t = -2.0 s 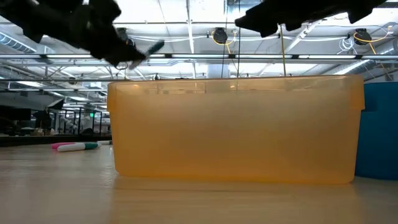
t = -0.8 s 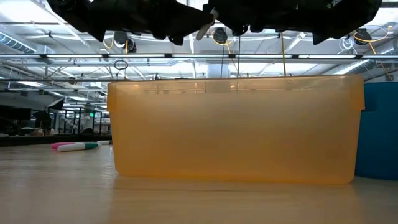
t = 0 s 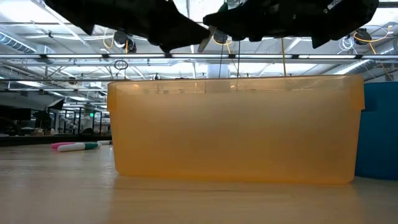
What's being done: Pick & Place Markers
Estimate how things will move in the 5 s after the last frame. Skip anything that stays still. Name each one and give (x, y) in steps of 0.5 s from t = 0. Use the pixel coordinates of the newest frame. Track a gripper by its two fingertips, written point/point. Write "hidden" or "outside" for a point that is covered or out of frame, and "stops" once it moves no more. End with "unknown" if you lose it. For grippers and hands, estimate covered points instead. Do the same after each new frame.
white marker with green cap: (213, 28) (248, 7) (334, 37) hidden hidden hidden hidden hidden hidden hidden hidden
marker with pink cap: (72, 146) (72, 146) (72, 146) (72, 146) (72, 146) (71, 146) (73, 146) (75, 146) (72, 139) (126, 40) (169, 4)
robot's left gripper: (208, 40)/(208, 36) (165, 49)/(170, 48) (137, 82)/(142, 85) (133, 87)/(138, 89) (93, 121)/(97, 124) (67, 140)/(69, 147) (75, 151)/(76, 157) (70, 156)/(71, 158) (86, 140)/(86, 141) (155, 7)/(153, 5) outside
robot's right gripper: (204, 24)/(204, 24) (236, 8)/(236, 9) (332, 52)/(329, 54) (328, 14)/(308, 28) outside (270, 29)/(257, 34) (266, 23)/(254, 29) (266, 23)/(254, 29) (264, 20)/(253, 26) (221, 25)/(217, 28) (203, 13)/(200, 17)

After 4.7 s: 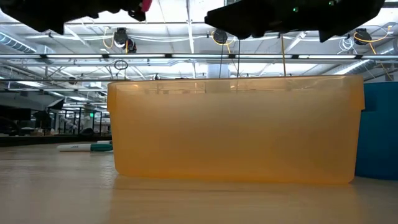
marker with pink cap: (148, 1) (183, 7) (195, 9) (196, 8) (197, 7) (203, 8) (252, 27) (314, 53) hidden hidden hidden
robot's left gripper: outside (200, 0)/outside (201, 1)/outside (202, 1)/outside outside (203, 26)/(199, 16) (164, 67)/(161, 61) (112, 120)/(110, 119) (102, 129)/(100, 128) (93, 135)/(88, 136) (69, 156)/(64, 158)
robot's right gripper: (205, 26)/(204, 29) (202, 0)/(198, 6) outside outside outside outside (235, 5)/(234, 5) (329, 63)/(327, 64) (308, 53)/(297, 61) (303, 50)/(290, 58) (300, 46)/(287, 54)

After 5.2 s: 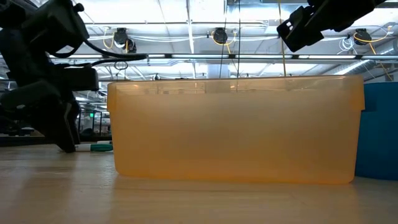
white marker with green cap: (85, 147) (86, 147) (127, 72) (165, 4) (192, 12) (186, 3) (195, 6) (204, 9) (213, 11) hidden hidden
robot's left gripper: (75, 155)/(70, 158) (68, 159)/(67, 159) (122, 80)/(121, 80) (164, 4)/(162, 2) (191, 21)/(189, 20) (185, 5)/(182, 3) (193, 15)/(192, 13) (203, 15)/(202, 14) (195, 58)/(193, 54) (158, 101)/(158, 100) (147, 121)/(152, 118)
robot's right gripper: (299, 45)/(286, 53) (299, 45)/(286, 53) (254, 43)/(249, 47) (207, 40)/(206, 41) (197, 8)/(194, 11) (198, 5)/(195, 9) outside/(193, 0) (195, 7)/(194, 8) (200, 15)/(199, 16) (281, 48)/(280, 50) (308, 88)/(299, 96)

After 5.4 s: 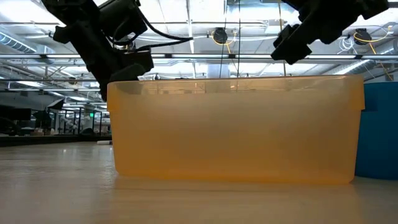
grey marker with light blue cap: hidden hidden hidden hidden (136, 56) (173, 31) (216, 45) hidden hidden hidden hidden
robot's left gripper: (143, 122)/(149, 121) (128, 130)/(139, 131) (115, 157)/(125, 161) (94, 142)/(95, 142) (130, 63)/(130, 62) (172, 21)/(170, 19) (206, 58)/(204, 53) (194, 71)/(190, 62) (115, 95)/(119, 97) (113, 122)/(119, 123) (103, 148)/(109, 151)
robot's right gripper: (283, 56)/(271, 68) (274, 47)/(262, 57) (272, 51)/(260, 60) (268, 52)/(258, 61) (256, 47)/(248, 54) (254, 42)/(246, 49) (254, 40)/(246, 46) (255, 42)/(247, 48) (253, 36)/(245, 43) (250, 38)/(243, 45) (251, 40)/(244, 47)

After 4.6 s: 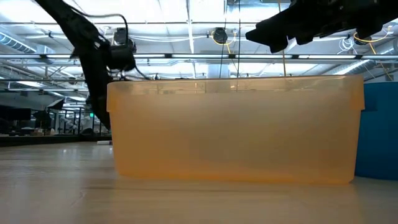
grey marker with dark cap: (114, 142) hidden hidden hidden hidden (184, 22) (208, 32) (212, 32) (237, 48) (264, 75) hidden
robot's left gripper: (110, 127)/(116, 129) (103, 149)/(109, 151) (106, 149)/(107, 149) (122, 106)/(123, 106) (151, 37)/(150, 36) (181, 33)/(180, 32) (202, 45)/(201, 44) (199, 52)/(197, 49) (171, 44)/(170, 42) (163, 58)/(163, 57) (144, 89)/(151, 89)
robot's right gripper: (251, 40)/(244, 46) (251, 40)/(244, 47) (251, 40)/(244, 47) (251, 41)/(244, 48) (216, 37)/(215, 43) (194, 16)/(192, 24) (198, 12)/(194, 17) (198, 20)/(198, 20) (219, 15)/(219, 15) (217, 28)/(206, 39) (219, 27)/(205, 41)

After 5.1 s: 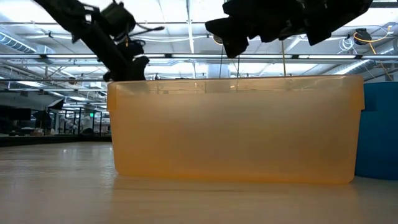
light green highlighter: hidden hidden hidden hidden hidden (115, 143) (88, 146) (71, 152) (66, 161) (84, 167) (88, 167)
white marker with dark blue cap: hidden hidden hidden hidden hidden hidden (104, 141) (89, 142) (75, 142) (65, 142) (62, 142)
robot's left gripper: (142, 92)/(150, 91) (147, 124)/(155, 122) (151, 132)/(158, 132) (150, 137)/(150, 137) (146, 140)/(146, 140) (147, 124)/(147, 124) (100, 132)/(100, 132) (92, 148)/(84, 149) (98, 152)/(89, 151) (81, 115)/(60, 106) (86, 119)/(43, 106)
robot's right gripper: (217, 24)/(205, 38) (215, 32)/(204, 43) (217, 39)/(206, 50) (217, 40)/(206, 50) (217, 40)/(207, 50) (217, 42)/(207, 52) (224, 57)/(213, 65) (217, 42)/(207, 52) (220, 48)/(210, 58) (218, 44)/(208, 54) (219, 45)/(209, 55)

